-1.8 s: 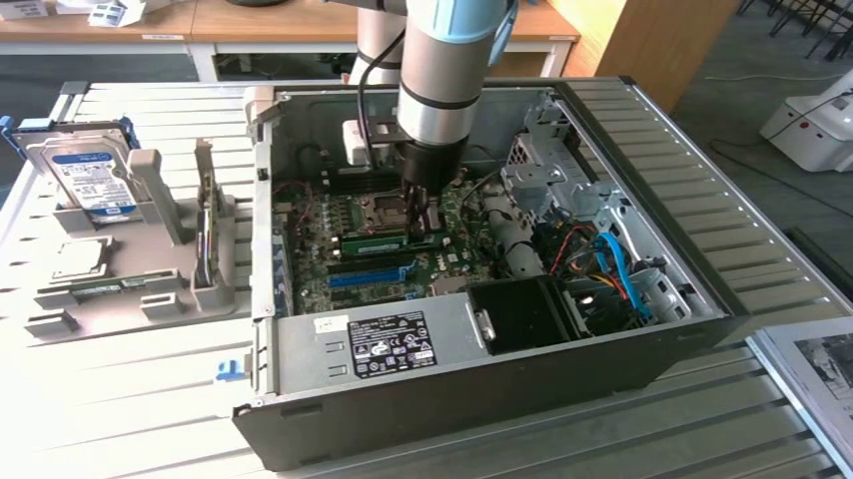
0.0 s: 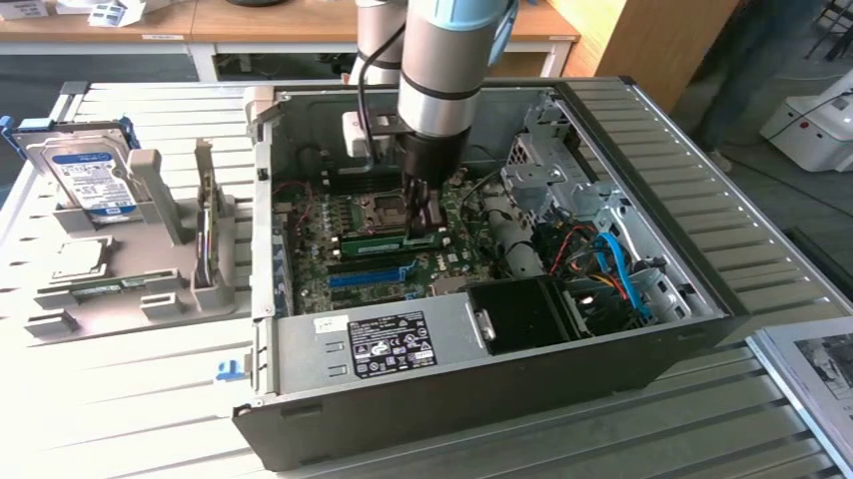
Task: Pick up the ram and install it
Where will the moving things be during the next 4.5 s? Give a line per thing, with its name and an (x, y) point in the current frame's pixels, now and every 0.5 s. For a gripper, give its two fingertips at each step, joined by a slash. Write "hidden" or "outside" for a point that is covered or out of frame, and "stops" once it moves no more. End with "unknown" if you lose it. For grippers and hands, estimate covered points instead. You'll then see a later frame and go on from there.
black robot gripper: (416, 238)/(414, 232) (416, 235)/(415, 228) (417, 231)/(416, 224) (417, 228)/(417, 221) (418, 225)/(418, 219) (418, 223)/(418, 217) (418, 221)/(418, 214) (419, 218)/(418, 211) stops

